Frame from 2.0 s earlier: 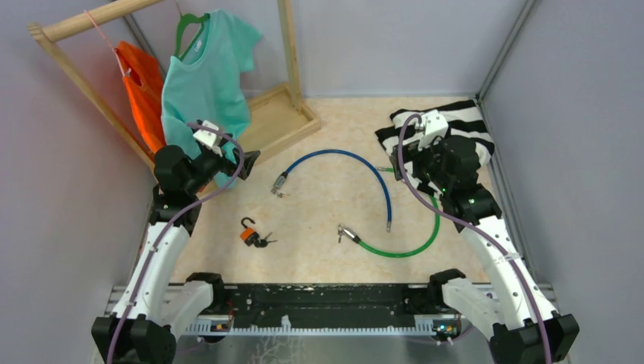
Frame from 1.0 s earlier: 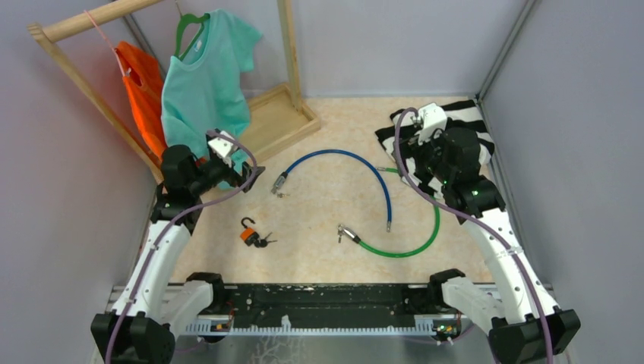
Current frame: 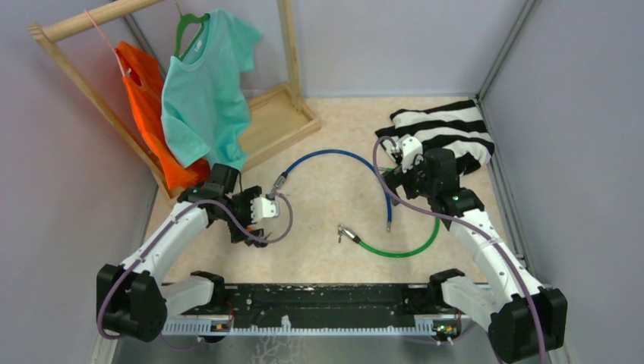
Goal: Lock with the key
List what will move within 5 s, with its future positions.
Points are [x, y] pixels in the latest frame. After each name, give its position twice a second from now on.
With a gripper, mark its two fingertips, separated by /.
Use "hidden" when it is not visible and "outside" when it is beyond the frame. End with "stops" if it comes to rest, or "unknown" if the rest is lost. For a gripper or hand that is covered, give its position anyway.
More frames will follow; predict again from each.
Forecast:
orange padlock: [249, 232] [249, 232] hidden hidden [319, 220] [320, 222] [320, 222] [320, 222] [321, 222] [324, 215] [326, 191]
black-headed keys: [265, 241] [265, 241] hidden hidden [337, 220] [338, 219] hidden hidden hidden hidden hidden
robot's left gripper: [253, 209]/[255, 237] [252, 221]/[241, 246] [256, 232]/[247, 246] [307, 224]/[304, 238] [319, 216]/[322, 238] [280, 183]/[291, 204] [261, 174]/[275, 190] [258, 173]/[271, 188] [258, 170]/[271, 187] [267, 170]/[275, 189] [305, 176]/[305, 198]
robot's right gripper: [386, 188]/[411, 171] [386, 190]/[410, 173] [386, 191]/[410, 174] [384, 187]/[408, 171] [379, 187]/[403, 171] [346, 206]/[359, 185] [328, 232]/[329, 207] [327, 235]/[325, 213] [324, 228]/[323, 216] [327, 219]/[328, 207] [329, 197]/[330, 183]

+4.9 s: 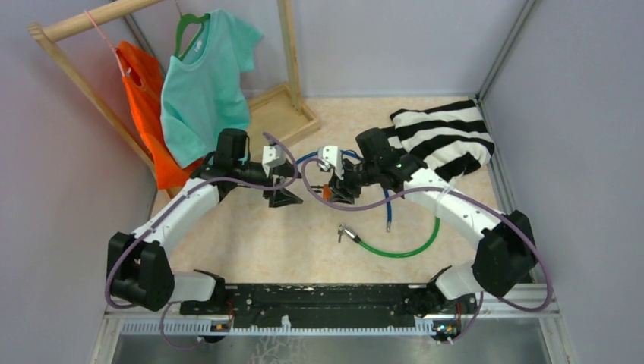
orange padlock: [325, 192] [331, 189] stops
robot's left gripper: [302, 176]/[302, 199] [318, 177]/[317, 193] [323, 182]/[322, 194] [323, 187]/[323, 190] [323, 185]/[323, 185] stops
robot's right gripper: [328, 198]/[329, 184] [335, 197]/[337, 182] [336, 196]/[338, 182] [336, 196]/[338, 182] [335, 194]/[338, 178] [338, 193]/[346, 167] [338, 190]/[341, 177] [338, 192]/[340, 179] [338, 194]/[340, 181] [338, 195]/[339, 188] [336, 195]/[337, 189]

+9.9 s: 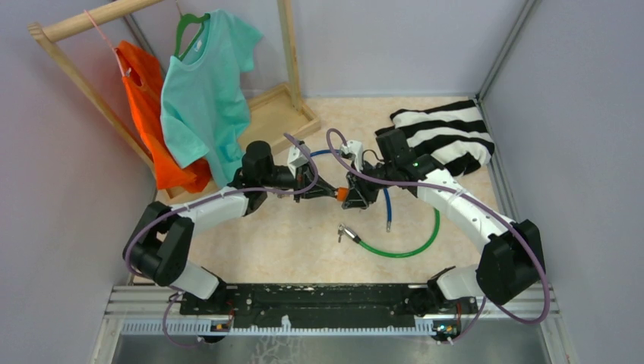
orange padlock: [341, 194] [342, 194] [341, 198] [336, 197] [334, 196] [333, 194] [332, 186] [311, 158] [293, 132] [285, 121] [284, 125]
black-headed keys: [358, 202] [358, 202] [357, 204] [355, 207] [354, 206] [353, 201] [362, 195] [344, 202] [318, 216] [288, 231] [276, 237]
robot's left gripper: [337, 194]/[337, 194] [338, 195]/[338, 195] [336, 198]/[336, 198] [328, 194]/[328, 194] [327, 194]/[327, 194] [327, 192]/[327, 192] [323, 184]/[323, 184] [310, 164]/[310, 164] [285, 132]/[285, 132] [277, 123]/[277, 123] [275, 124]/[275, 124]
robot's right gripper: [341, 204]/[343, 199] [341, 204]/[343, 199] [336, 204]/[341, 189] [348, 199]/[352, 178] [347, 201]/[349, 189] [347, 196]/[347, 195] [355, 190]/[355, 189] [356, 186]/[357, 185] [311, 214]/[311, 213] [277, 232]/[277, 231] [270, 239]/[272, 229]

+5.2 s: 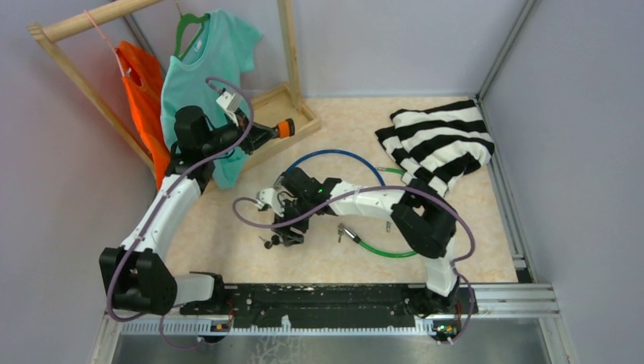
orange padlock: [284, 129] [279, 167] [272, 206] [264, 216] stops
blue cable lock: [340, 175] [340, 175] [340, 175] [340, 175] [340, 175] [340, 175] [340, 175] [341, 175] [344, 176] [347, 177] [355, 176]
robot's left gripper: [275, 131]/[275, 131] [277, 169]/[277, 169] [267, 206]/[267, 206] [259, 212]/[259, 212] [250, 213]/[256, 215] [248, 208]/[260, 214] [249, 185]/[263, 199] [271, 179]/[283, 199] [279, 176]/[291, 192] [286, 180]/[296, 201] [280, 176]/[292, 194]
robot's right gripper: [285, 244]/[287, 226] [331, 213]/[336, 191] [343, 201]/[352, 178] [345, 199]/[355, 175] [358, 190]/[372, 169] [389, 192]/[407, 175] [377, 199]/[392, 184] [379, 197]/[392, 188] [384, 197]/[389, 194] [392, 194]/[393, 193] [408, 187]/[409, 187]

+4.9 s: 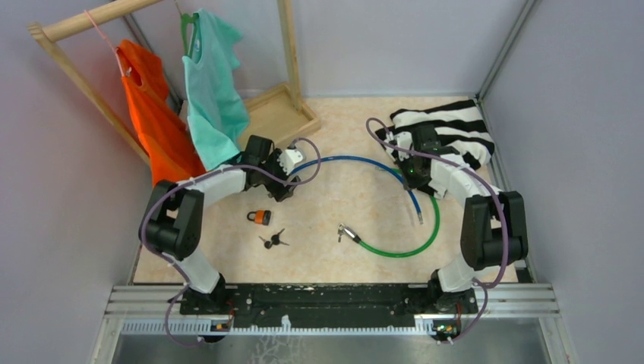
blue cable lock: [354, 176] [355, 178] [357, 181] [376, 194] [372, 200] [372, 202] [367, 200] [363, 198] [362, 194] stops
robot's left gripper: [280, 175]/[292, 194] [281, 180]/[287, 189] [289, 184]/[291, 185] [299, 189]/[301, 191] [305, 193]/[306, 193] [306, 189]/[307, 190] [295, 151]/[295, 157] [283, 138]/[288, 151] [277, 120]/[287, 135] [295, 141]/[300, 154] [311, 139]/[313, 152]
robot's right gripper: [408, 187]/[408, 186] [410, 189]/[411, 189] [396, 186]/[405, 180] [345, 185]/[352, 167] [329, 203]/[331, 188] [327, 196]/[328, 193] [319, 193]/[319, 191] [316, 185]/[316, 184] [318, 186]/[318, 184] [314, 178]/[314, 177] [310, 174]/[310, 173]

